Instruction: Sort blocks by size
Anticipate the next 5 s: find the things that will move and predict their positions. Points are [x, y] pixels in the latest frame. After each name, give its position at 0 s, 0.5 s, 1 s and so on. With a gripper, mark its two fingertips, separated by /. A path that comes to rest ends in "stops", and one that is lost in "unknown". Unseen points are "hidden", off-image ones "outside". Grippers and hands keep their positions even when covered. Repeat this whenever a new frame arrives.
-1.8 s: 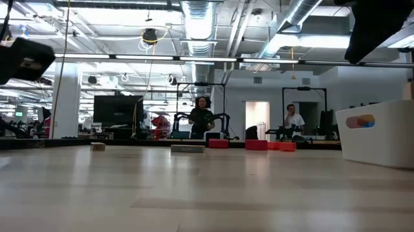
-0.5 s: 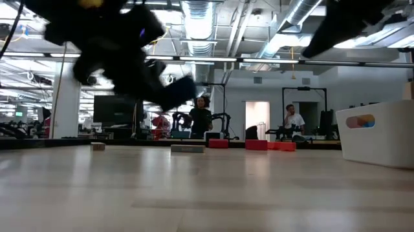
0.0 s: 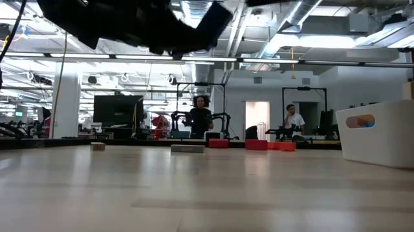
dark blue block: [213, 23] [215, 14] [225, 18] [246, 44] [375, 76] hidden hidden hidden hidden hidden hidden
robot's left gripper: [216, 46]/[213, 44] [218, 33]/[216, 30] [218, 29]/[216, 25] [211, 53]/[209, 45] [201, 68]/[199, 59] [199, 75]/[197, 70] [194, 95]/[191, 98] [190, 101]/[188, 106] [180, 113]/[178, 118] [180, 114]/[177, 119] [177, 117]/[174, 122]
robot's right gripper: outside/[248, 6] outside outside/[201, 5] [227, 31]/[229, 33] [363, 77]/[364, 78] [356, 75]/[362, 78] [289, 106]/[297, 106] [284, 128]/[280, 125] [283, 130]/[278, 127] [293, 139]/[279, 135] [296, 141]/[280, 138]

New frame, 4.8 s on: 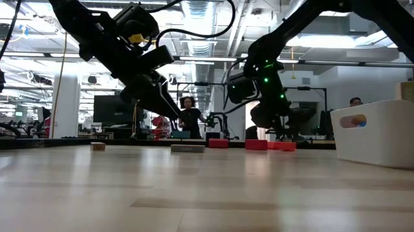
red rectangular block: [287, 146] [287, 144] [288, 142] [302, 114] [338, 88] [354, 113] stops
flat wooden block: [188, 149] [188, 149] [188, 149] [188, 149] [188, 149] [188, 149] [188, 149] [188, 149] [189, 145] [191, 123] [199, 93]
robot's left gripper: [179, 115]/[176, 120] [176, 118]/[172, 124] [176, 118]/[172, 123] [176, 118]/[172, 124] [168, 123]/[165, 128] [167, 126]/[162, 130] [181, 123]/[179, 129] [188, 148]/[187, 151] [187, 151]/[186, 153] [193, 124]/[191, 124] [200, 97]/[196, 93]
robot's right gripper: [297, 138]/[282, 135] [300, 147]/[284, 145] [292, 150]/[285, 149] [303, 120]/[298, 120] [336, 92]/[333, 94] [374, 101]/[365, 102] [302, 92]/[304, 93] [278, 86]/[280, 90] [262, 76]/[265, 82] [230, 52]/[234, 57] [210, 73]/[209, 60]

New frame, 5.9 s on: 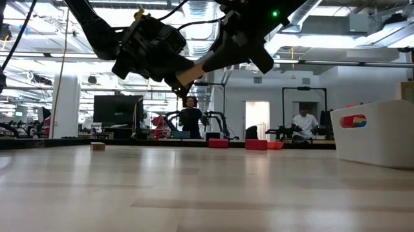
flat wooden block: [195, 70] [213, 70] [329, 70] [349, 81] [369, 91] [385, 99] stops
red rectangular block: [256, 145] [256, 145] [256, 145] [256, 145] [256, 145] [256, 145] [256, 145] [255, 145] [255, 145] [274, 111] [340, 85]
robot's left gripper: [199, 75]/[194, 69] [200, 84]/[189, 71] [194, 96]/[185, 86] [188, 101]/[179, 89] [165, 86]/[161, 81] [165, 95]/[160, 90] [164, 94]/[158, 90] [160, 100]/[153, 96] [160, 100]/[154, 97] [157, 104]/[151, 101] [154, 104]/[146, 100]
robot's right gripper: [204, 69]/[203, 64] [220, 67]/[219, 64] [334, 61]/[334, 63] [373, 75]/[370, 77] [344, 75]/[343, 74] [257, 92]/[262, 92] [243, 127]/[251, 125] [246, 141]/[255, 138] [254, 149]/[259, 147] [273, 115]/[276, 115] [341, 87]/[346, 86]

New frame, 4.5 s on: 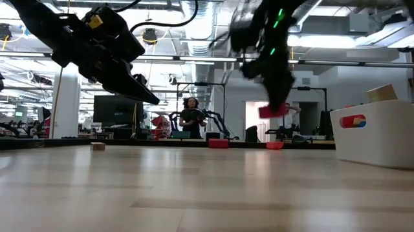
red rectangular block: [274, 111] [340, 85] hidden hidden hidden hidden hidden hidden hidden hidden hidden
red plastic toy brick: [275, 146] [275, 146] [275, 146] [275, 146] [275, 146] [275, 146] [275, 146] [274, 142] [274, 135] [273, 128] [318, 116]
robot's right gripper: [273, 115]/[276, 115] [341, 87]/[346, 86] [406, 104]/[413, 98] [352, 86]/[363, 83] [280, 122]/[291, 119] [267, 135]/[278, 132] [262, 136]/[274, 135] [263, 144]/[275, 142] [264, 150]/[274, 149] [263, 130]/[272, 130] [304, 98]/[312, 100]

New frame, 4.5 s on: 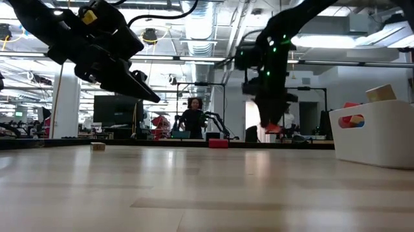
red plastic toy brick: [273, 128] [318, 116] [362, 104] [371, 93] [370, 82] [371, 82] [373, 85] [375, 88] hidden hidden hidden
robot's left gripper: [158, 103]/[150, 101] [153, 108]/[145, 106] [159, 97]/[152, 93] [185, 72]/[180, 66] [251, 73]/[254, 67] [291, 71]/[296, 63] [321, 64]/[330, 52] [332, 90]/[344, 79] [355, 78]/[368, 64] [350, 95]/[363, 85] [345, 94]/[353, 85]
robot's right gripper: [263, 130]/[272, 130] [304, 98]/[312, 100] [363, 100]/[372, 100] [362, 89]/[371, 93] [365, 82]/[373, 86] [358, 78]/[362, 81] [371, 97]/[371, 94] [375, 93]/[376, 92] [371, 92]/[371, 91] [367, 73]/[369, 73] [377, 69]/[379, 70]

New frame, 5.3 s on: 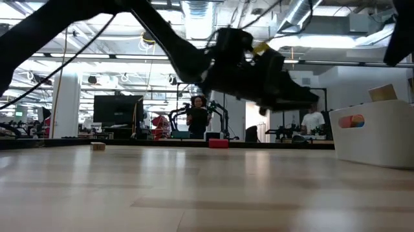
red rectangular block: [351, 119] [351, 119] [351, 119] [351, 119] [343, 120] [343, 120] stops
robot's left gripper: [315, 102]/[321, 96] [258, 80]/[260, 80] [212, 61]/[211, 60] [206, 64]/[205, 62] [206, 64]/[204, 63] [204, 67]/[203, 66] stops
robot's right gripper: [386, 62]/[388, 65] [410, 90]/[408, 88] outside outside [398, 115]/[406, 116] [402, 123]/[390, 121] [394, 123]/[383, 121] [398, 123]/[398, 123] [398, 95]/[398, 95] [394, 111]/[378, 111] [388, 127]/[367, 126]

